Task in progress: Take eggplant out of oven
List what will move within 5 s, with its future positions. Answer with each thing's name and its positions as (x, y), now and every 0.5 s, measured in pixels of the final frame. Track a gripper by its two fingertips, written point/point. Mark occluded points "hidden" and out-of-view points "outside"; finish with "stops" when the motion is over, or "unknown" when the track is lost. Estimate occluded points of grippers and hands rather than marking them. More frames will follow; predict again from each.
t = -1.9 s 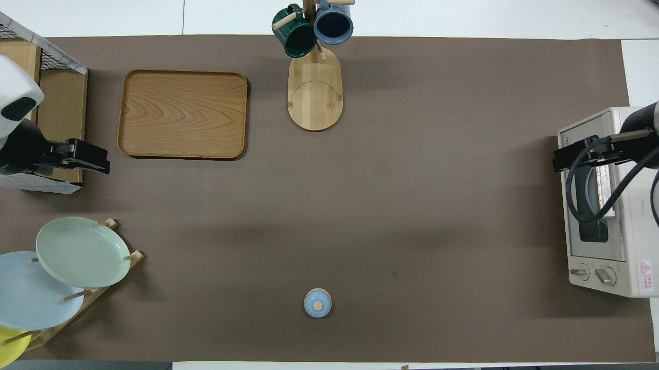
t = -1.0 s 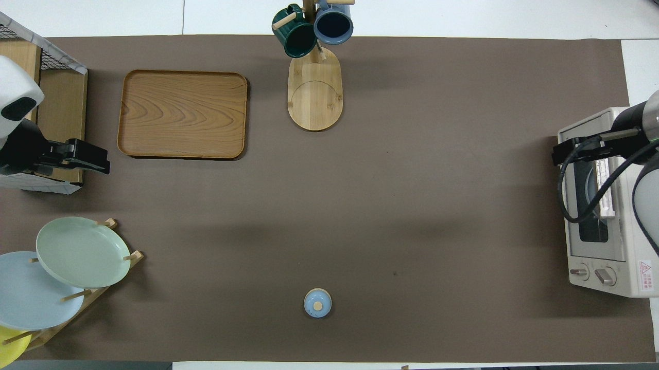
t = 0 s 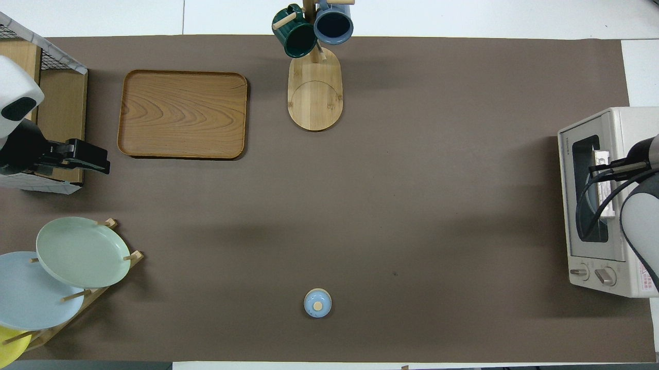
toaster oven door: (591, 187) (591, 187) (591, 187) (591, 187) (591, 187) (591, 187) (588, 187) (579, 187) (557, 188) (541, 191) (535, 192)
robot's left gripper: (102, 166)/(48, 168) (102, 166)/(48, 168) (102, 166)/(48, 168) (103, 166)/(49, 168) (100, 166)/(45, 168) (98, 166)/(44, 168) (98, 164)/(43, 166) (97, 157)/(42, 159) (97, 155)/(42, 158) (98, 156)/(45, 158) (83, 159)/(74, 159)
robot's right gripper: (600, 172)/(599, 172) (601, 177)/(600, 177) (596, 177)/(595, 177) (591, 178)/(590, 178) (573, 178)/(572, 178) (606, 180)/(605, 180) (604, 183)/(604, 183) (579, 183)/(579, 183) (538, 181)/(538, 181) (505, 175)/(504, 175) (494, 177)/(494, 177)

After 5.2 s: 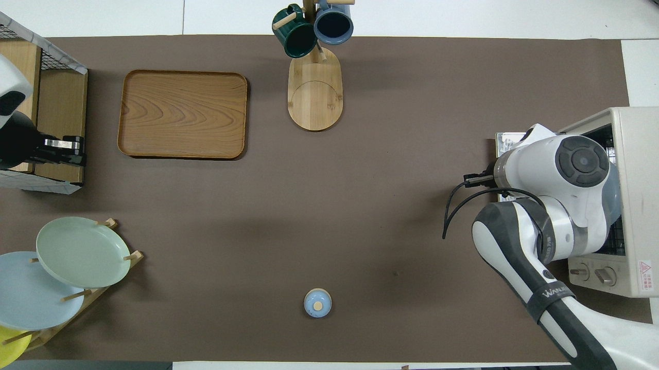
light blue plate: (591, 191) (585, 190) (578, 189) (576, 188) (569, 183) (533, 178) (461, 187) (380, 207) (325, 212) (319, 216) (319, 216)
dark purple eggplant: hidden hidden hidden hidden (577, 183) hidden hidden (390, 200) (338, 208) (316, 217) hidden
robot's left gripper: (78, 159)/(78, 159) (90, 158)/(65, 159) (99, 156)/(45, 158) (98, 157)/(48, 159) (80, 159)/(77, 159) (83, 159)/(74, 159) (99, 157)/(47, 158) (99, 157)/(45, 158) (97, 153)/(45, 157) (95, 151)/(46, 157) (131, 146)/(85, 156)
robot's right gripper: (481, 179)/(480, 179) (524, 179)/(506, 180) (554, 183)/(530, 183) (546, 183)/(527, 184) (542, 187)/(540, 187) (501, 184)/(500, 185) (418, 194)/(417, 194) (337, 208)/(336, 208) (289, 213)/(288, 213) (290, 211)/(275, 211) (367, 174)/(354, 175)

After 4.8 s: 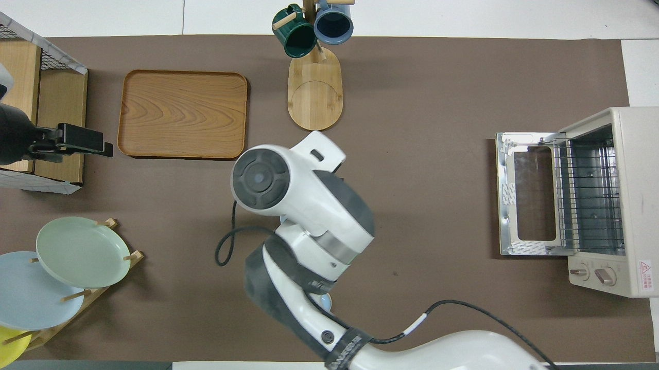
toaster oven door: (532, 193) (532, 193) (532, 193) (532, 193) (533, 193) (556, 189) (591, 187) stops
dark purple eggplant: hidden (316, 217) (318, 216) (320, 216) (320, 216) (318, 215) (305, 196) (218, 132) (167, 107) (171, 102) (175, 102)
robot's left gripper: (109, 149)/(61, 155) (209, 146)/(167, 165) (301, 179)/(267, 204) (320, 203)/(288, 224) (334, 212)/(303, 231) (328, 219)/(313, 227) (317, 200)/(304, 208) (217, 129)/(202, 135) (177, 113)/(163, 117) (180, 108)/(166, 111) (186, 104)/(153, 109)
robot's right gripper: (330, 186)/(313, 187) (409, 183)/(408, 183) (458, 191)/(458, 191) (484, 197)/(483, 197) (496, 195)/(495, 196) (537, 180)/(535, 181) (597, 175)/(591, 177) (616, 171)/(584, 181) (636, 165)/(577, 180) (629, 168)/(571, 183) (637, 167)/(577, 178)

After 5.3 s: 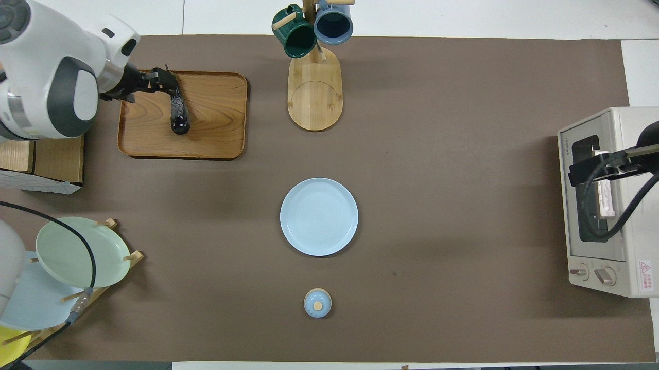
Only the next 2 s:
robot's left gripper: (171, 90)/(133, 97) (114, 104)/(64, 113) (104, 167)/(50, 176) (95, 170)/(39, 178) (97, 172)/(42, 180)
robot's right gripper: (635, 167)/(576, 177) (624, 166)/(567, 177) (619, 168)/(561, 180) stops

